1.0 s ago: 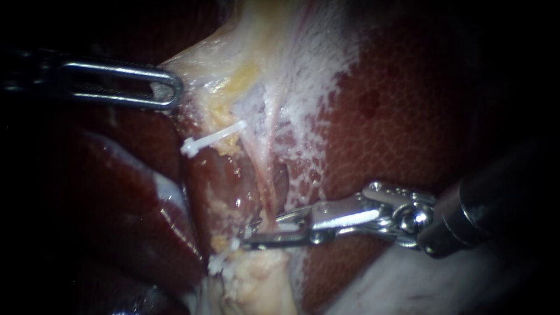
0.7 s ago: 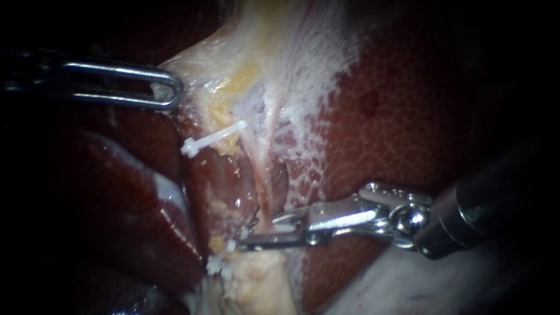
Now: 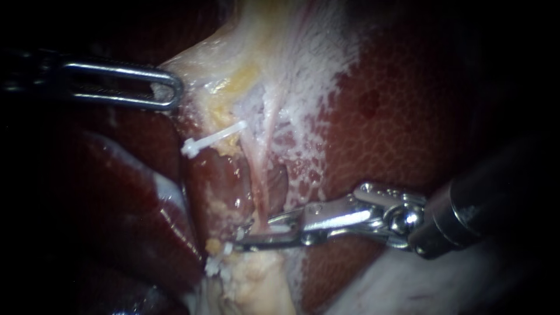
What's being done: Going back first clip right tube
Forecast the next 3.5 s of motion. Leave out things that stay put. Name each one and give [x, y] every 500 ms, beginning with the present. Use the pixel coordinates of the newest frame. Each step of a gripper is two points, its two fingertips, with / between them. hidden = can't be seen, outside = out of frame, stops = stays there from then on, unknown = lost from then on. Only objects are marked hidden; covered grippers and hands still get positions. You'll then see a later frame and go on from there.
white surgical clip: [262, 232] [269, 231] [266, 230] [268, 230] [271, 231] [272, 231] [279, 230] [281, 230]
pale gallbladder tissue: [242, 68] [242, 68] [242, 68] [244, 70] [246, 71] [248, 72] [261, 76] [269, 77]
left gripper: [182, 91]/[180, 86] [182, 91]/[180, 86] [181, 93]/[179, 88] [184, 97]/[182, 91] [187, 101]/[185, 95] [189, 103]/[187, 97] [224, 124]/[222, 118] [243, 130]/[242, 125]
right gripper: [241, 230]/[233, 246] [249, 216]/[249, 269] [252, 210]/[254, 262] [285, 189]/[290, 244] [318, 168]/[326, 226] [338, 155]/[347, 215] [344, 159]/[354, 220] [349, 158]/[358, 219]

